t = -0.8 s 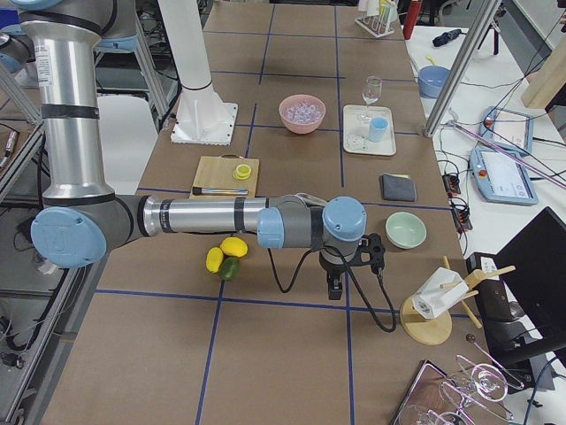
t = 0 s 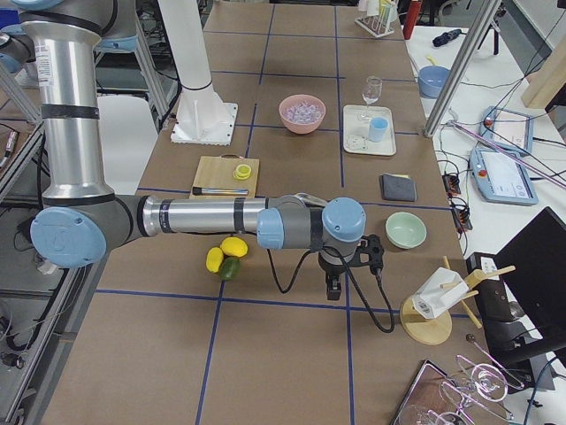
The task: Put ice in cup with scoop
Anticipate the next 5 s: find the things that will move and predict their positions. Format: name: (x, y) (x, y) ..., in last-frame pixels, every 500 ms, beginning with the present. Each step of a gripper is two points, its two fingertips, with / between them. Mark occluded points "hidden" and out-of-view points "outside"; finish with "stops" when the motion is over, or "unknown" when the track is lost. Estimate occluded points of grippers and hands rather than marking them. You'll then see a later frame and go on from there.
robot's left gripper: outside outside (333, 21)/(319, 26) (332, 37)/(315, 40) (334, 57)/(316, 60) (331, 70)/(313, 73) (327, 74)/(309, 78) stops
robot's right gripper: (329, 260)/(331, 292) (329, 260)/(331, 291) (332, 248)/(336, 278) (333, 218)/(337, 244) (326, 187)/(325, 210) (309, 169)/(304, 190) (293, 179)/(286, 198) (286, 187)/(280, 205) (284, 193)/(279, 210) (282, 197)/(279, 210) (280, 201)/(279, 205)

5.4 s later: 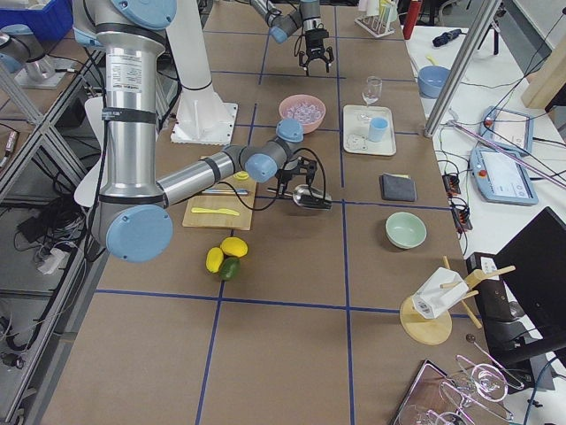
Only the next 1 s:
metal scoop: (306, 197) (320, 177) (334, 157)
robot's right gripper: (283, 193)/(281, 197) (300, 169)/(299, 174) (309, 157)/(309, 162)

